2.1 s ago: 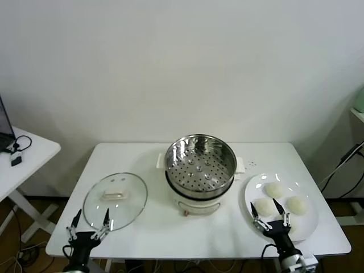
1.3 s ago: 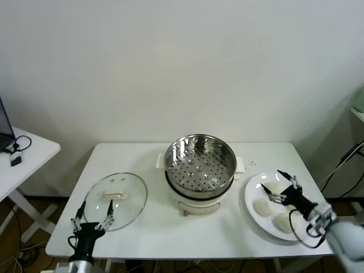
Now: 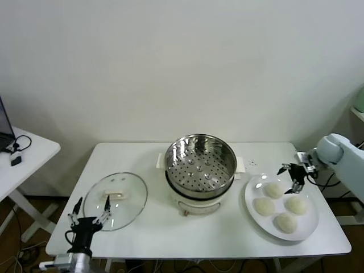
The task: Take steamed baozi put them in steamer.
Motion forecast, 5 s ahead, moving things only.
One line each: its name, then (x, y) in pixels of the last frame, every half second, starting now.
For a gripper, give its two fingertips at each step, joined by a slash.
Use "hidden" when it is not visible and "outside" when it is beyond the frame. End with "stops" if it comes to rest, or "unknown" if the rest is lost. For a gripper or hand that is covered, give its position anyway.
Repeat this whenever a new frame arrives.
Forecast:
white baozi: (275, 190) (275, 190) (274, 182) (272, 168) (270, 154) (247, 145) (210, 139) (202, 150) (201, 155) stops
robot's right gripper: (279, 179)/(286, 198) (274, 183)/(281, 202) (273, 184)/(280, 202) (273, 182)/(279, 197) (268, 155)/(279, 169) (235, 129)/(251, 139) (200, 141)/(218, 145) (196, 153)/(213, 155) (195, 157)/(212, 158) (198, 153)/(218, 155) (232, 142)/(252, 155)

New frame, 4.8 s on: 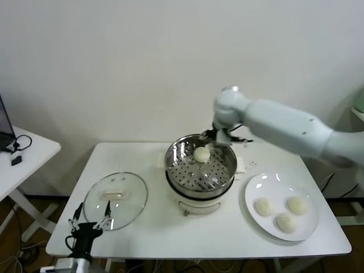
white baozi: (264, 206) (264, 206) (264, 206) (264, 206) (264, 206) (263, 205) (256, 194) (239, 166) (221, 138) (197, 153) (185, 164)
robot's right gripper: (213, 143)/(234, 149) (260, 154)/(274, 173) (270, 186)/(279, 207) (268, 197)/(276, 217) (266, 199)/(273, 219) (265, 202)/(270, 217) (267, 190)/(272, 204) (257, 150)/(260, 164) (220, 136)/(222, 149) (195, 150)/(197, 163) (187, 162)/(190, 175)

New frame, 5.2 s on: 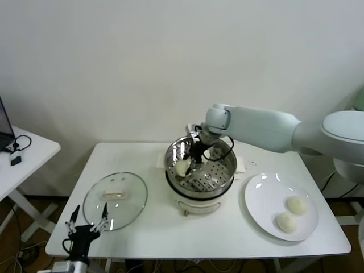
white baozi: (286, 222) (286, 222) (286, 222) (286, 222) (286, 222) (286, 222) (286, 221) (285, 216) (280, 203) (260, 160) (241, 160)
robot's right gripper: (186, 164)/(189, 177) (186, 160)/(191, 178) (208, 149)/(216, 168) (260, 163)/(271, 183) (278, 194)/(291, 215) (283, 211)/(296, 232) (283, 215)/(296, 236) (284, 217)/(295, 234) (278, 197)/(290, 213) (256, 154)/(273, 163) (221, 155)/(239, 157)

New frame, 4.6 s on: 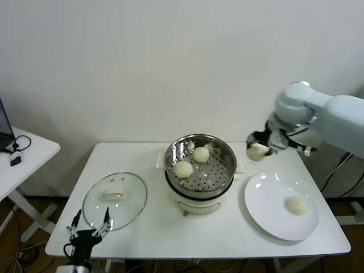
white baozi: (256, 152) (237, 163) (218, 173) (203, 182) stops
robot's right gripper: (249, 151)/(268, 159) (214, 160)/(233, 160) (198, 179)/(216, 177) (196, 185)/(214, 182) (198, 187)/(216, 184) (195, 181)/(217, 178) (215, 151)/(237, 161) (270, 159)/(283, 180) (293, 188)/(304, 209) (300, 196)/(310, 217) (296, 198)/(306, 218)

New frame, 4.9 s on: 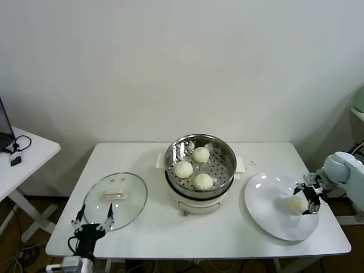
white baozi: (297, 205) (295, 201) (294, 197) (270, 158) (240, 144) (224, 150) (217, 162) (218, 165) stops
robot's left gripper: (85, 201)/(111, 200) (85, 201)/(111, 199) (86, 200)/(112, 199) (89, 197)/(115, 196) (88, 192)/(114, 191) (82, 194)/(109, 192) (81, 195)/(107, 193) (81, 195)/(107, 193) (81, 196)/(107, 194) (81, 195)/(108, 193) (82, 193)/(109, 191)
robot's right gripper: (297, 197)/(306, 217) (297, 199)/(305, 217) (295, 195)/(301, 210) (272, 158)/(276, 173) (244, 140)/(247, 153) (220, 147)/(224, 161) (218, 160)/(222, 173) (221, 162)/(225, 175) (220, 159)/(225, 176) (217, 153)/(222, 171) (223, 147)/(227, 166)

